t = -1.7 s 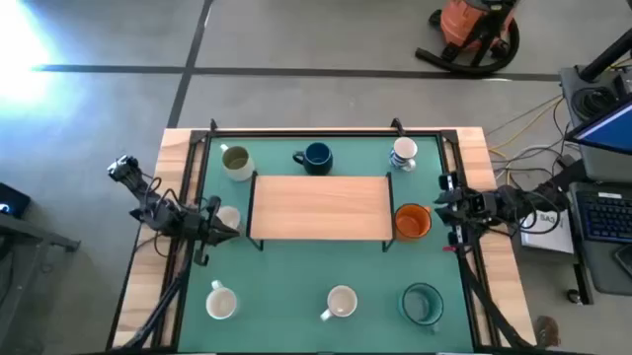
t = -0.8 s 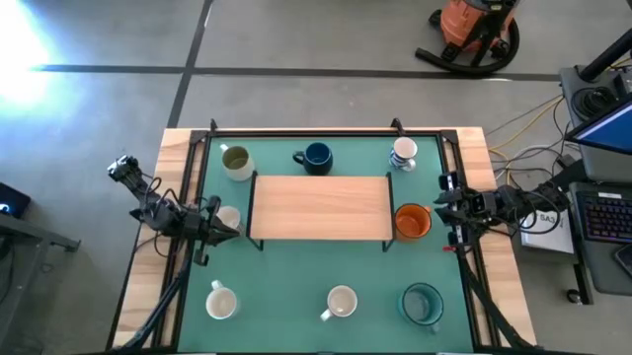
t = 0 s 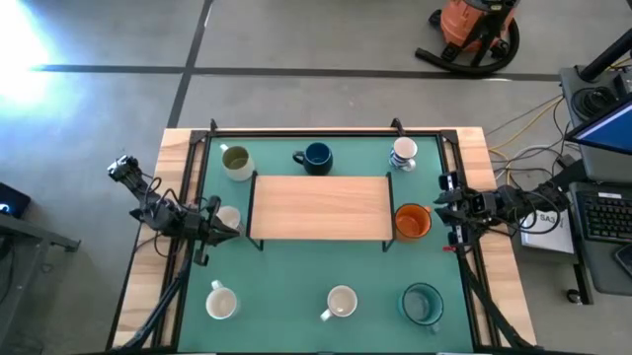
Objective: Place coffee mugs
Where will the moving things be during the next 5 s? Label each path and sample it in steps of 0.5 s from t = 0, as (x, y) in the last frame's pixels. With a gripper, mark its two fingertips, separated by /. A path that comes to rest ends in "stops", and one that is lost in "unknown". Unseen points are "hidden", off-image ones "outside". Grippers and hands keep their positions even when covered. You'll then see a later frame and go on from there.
robot's right gripper: (422, 213)/(421, 208) (422, 213)/(421, 208) (422, 213)/(421, 208) (422, 213)/(421, 208) (422, 213)/(421, 208) (423, 212)/(422, 208) (415, 178)/(417, 175) (424, 162)/(426, 160) (425, 162)/(426, 160) (429, 151)/(431, 150) (432, 141)/(435, 140)

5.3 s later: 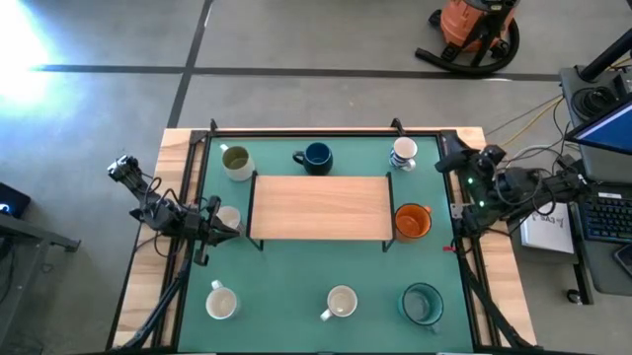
blue and white patterned mug: (403, 154) (403, 154) (403, 154) (403, 154) (403, 154) (403, 154) (403, 154) (403, 152) (403, 145) (394, 118) (379, 127)
robot's right gripper: (435, 139)/(438, 139) (413, 132)/(416, 131) (409, 119)/(412, 118) (396, 128)/(399, 127) (386, 141)/(394, 138) (387, 149)/(395, 148) (387, 155)/(394, 154) (390, 156)/(391, 156) (394, 150)/(394, 150) (388, 121)/(388, 121) (376, 140)/(376, 140)

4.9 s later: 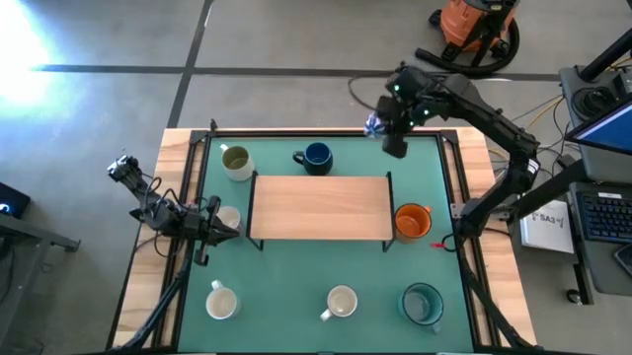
blue and white patterned mug: (380, 120) (372, 154) (366, 178) (371, 181) stops
robot's right gripper: (379, 133)/(379, 133) (375, 169)/(375, 168) (369, 193)/(369, 192) (377, 193)/(377, 192) (380, 195)/(379, 195) (380, 193)/(380, 192) (380, 199)/(380, 198) (380, 199)/(380, 198) (381, 195)/(378, 191) (380, 190)/(378, 184) (389, 193)/(389, 188)

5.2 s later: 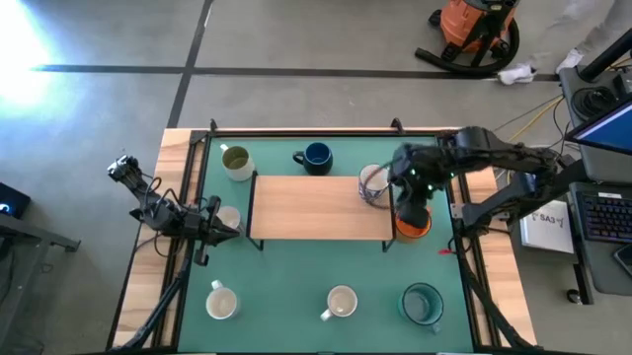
orange mug: (412, 222) (412, 222) (412, 222) hidden hidden hidden (410, 235) (409, 242) (409, 252) hidden hidden
robot's right gripper: (397, 209)/(397, 205) (414, 232)/(415, 227) (423, 238)/(422, 232) (415, 239)/(414, 232) (405, 242)/(405, 235) (405, 239)/(405, 239) (416, 237)/(416, 237) (416, 251)/(416, 251) (414, 262)/(414, 261) (409, 266)/(410, 260) (410, 270)/(410, 268)

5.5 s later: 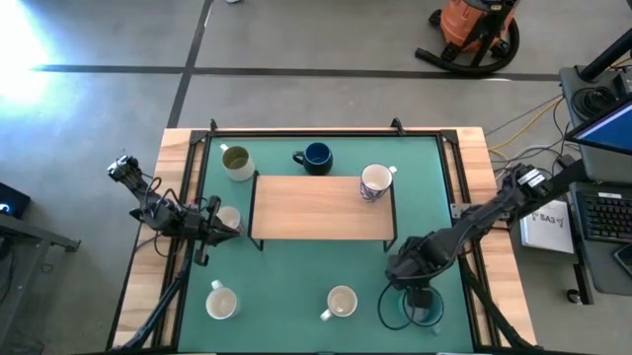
orange mug: hidden (415, 273) (407, 276) (402, 282) (394, 284) (383, 270) (368, 237) (372, 221) stops
teal glass mug: (421, 308) (423, 319) stops
robot's right gripper: (414, 283)/(414, 282) (418, 296)/(418, 296) (420, 293)/(420, 293) (420, 295)/(420, 295) (417, 303)/(417, 303) (401, 280)/(401, 280) (385, 244)/(385, 244) (390, 227)/(388, 227) (392, 222)/(389, 221) (394, 226)/(391, 225) (395, 232)/(392, 231)

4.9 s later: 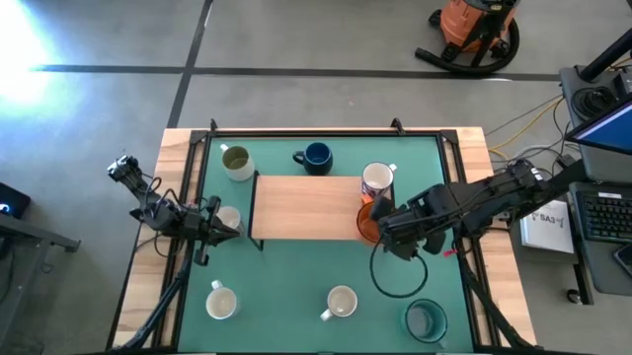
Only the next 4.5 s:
robot's right gripper: (395, 232)/(392, 231) (391, 240)/(389, 238) (382, 247)/(380, 244) (383, 244)/(383, 244) (390, 238)/(390, 237) (392, 234)/(391, 233) (391, 233)/(390, 233) (389, 232)/(389, 232) (389, 235)/(387, 233) (388, 238)/(383, 230)

